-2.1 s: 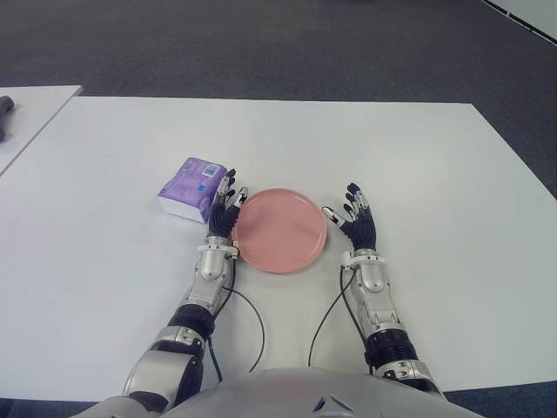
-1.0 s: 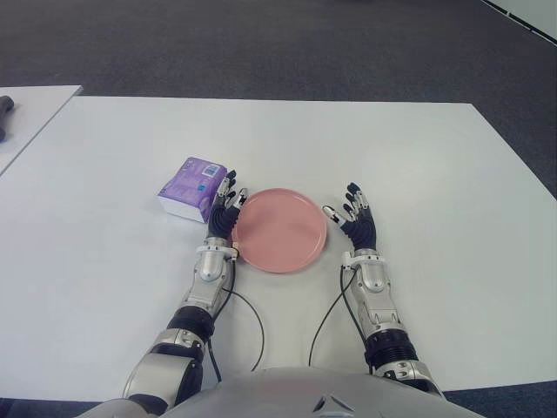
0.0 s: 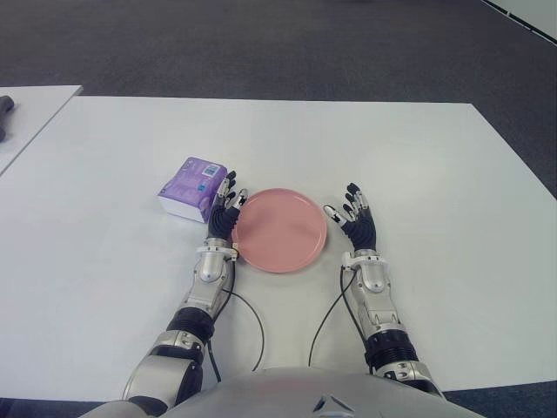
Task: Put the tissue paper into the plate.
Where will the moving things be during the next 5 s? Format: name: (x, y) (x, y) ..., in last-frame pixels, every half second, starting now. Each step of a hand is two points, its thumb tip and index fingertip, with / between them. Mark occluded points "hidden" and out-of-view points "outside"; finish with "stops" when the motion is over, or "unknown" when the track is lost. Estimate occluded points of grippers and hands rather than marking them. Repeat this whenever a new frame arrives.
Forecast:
left robot hand: (245, 191)/(234, 172) (245, 190)/(233, 172) (244, 190)/(232, 172) (244, 191)/(231, 172) (244, 191)/(231, 173) (244, 192)/(231, 174) (235, 178)/(214, 142) (229, 146)/(170, 57) (210, 133)/(157, 58) (191, 119)/(144, 58) (211, 154)/(178, 111)
right robot hand: (326, 206)/(351, 185) (325, 206)/(350, 185) (325, 206)/(350, 185) (325, 206)/(350, 185) (324, 206)/(350, 185) (324, 206)/(349, 185) (324, 206)/(349, 183) (319, 206)/(345, 183) (318, 203)/(341, 182) (317, 200)/(338, 180) (315, 199)/(335, 179)

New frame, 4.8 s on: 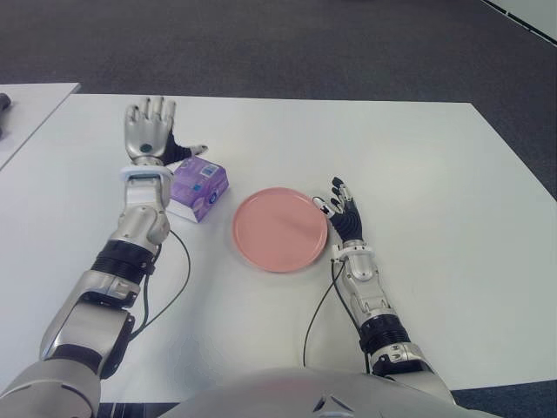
left robot hand: (206, 148)/(172, 102) (219, 163)/(187, 124) (228, 172)/(199, 137) (235, 178)/(209, 144) (240, 180)/(216, 147) (234, 181)/(208, 148) (229, 173)/(200, 140) (222, 168)/(189, 135) (223, 169)/(190, 137) (228, 173)/(197, 142) (236, 184)/(206, 152)

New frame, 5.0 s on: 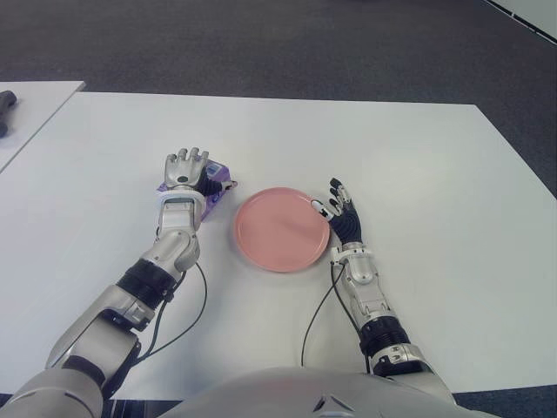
left robot hand: (236, 184)/(206, 152) (236, 187)/(206, 156) (235, 191)/(206, 159) (235, 195)/(205, 163) (234, 199)/(206, 166) (235, 200)/(208, 166) (236, 201)/(211, 166) (236, 201)/(212, 165) (234, 200)/(210, 165) (225, 200)/(214, 168) (218, 197)/(207, 166)

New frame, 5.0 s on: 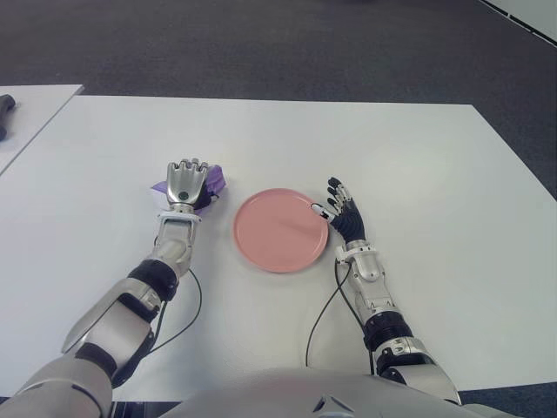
purple tissue pack: (190, 187) (190, 187) (191, 187) (197, 184) (207, 162) (227, 142) (254, 137) (297, 158) (306, 192) (288, 212) (282, 214)
left robot hand: (218, 197)/(207, 166) (219, 197)/(211, 167) (220, 197)/(214, 167) (226, 192)/(219, 162) (238, 165)/(226, 132) (258, 146)/(242, 107) (284, 145)/(274, 101) (320, 176)/(319, 128) (327, 213)/(328, 169) (310, 235)/(316, 199) (304, 238)/(312, 204)
right robot hand: (312, 206)/(332, 179) (317, 202)/(335, 178) (321, 199)/(339, 177) (321, 198)/(341, 175) (323, 198)/(343, 176) (324, 198)/(345, 177) (327, 195)/(345, 176) (327, 195)/(345, 176) (329, 196)/(347, 176) stops

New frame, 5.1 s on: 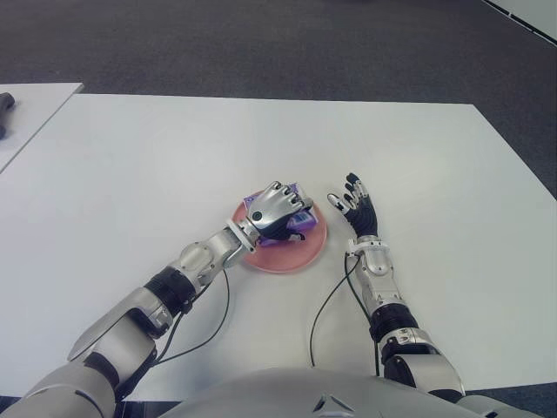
left robot hand: (304, 238)/(312, 204) (301, 236)/(309, 202) (297, 234)/(305, 200) (307, 227)/(312, 190) (314, 242)/(326, 185) (306, 244)/(319, 195) (304, 231)/(314, 181) (238, 104)/(216, 62) (213, 111)/(187, 85) (208, 130)/(183, 111) (220, 162)/(195, 144)

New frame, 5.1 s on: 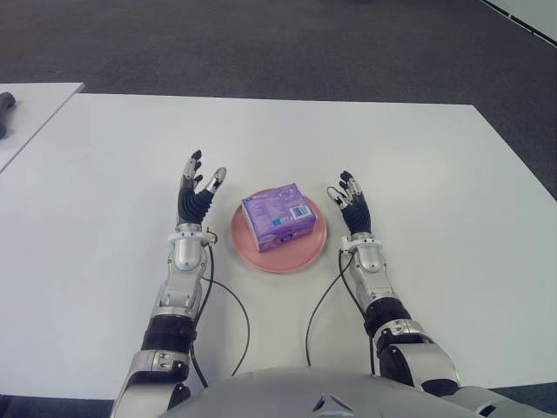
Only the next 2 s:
left robot hand: (224, 169)/(198, 152) (235, 183)/(212, 163) (245, 195)/(225, 173) (250, 201)/(234, 178) (252, 201)/(236, 178)

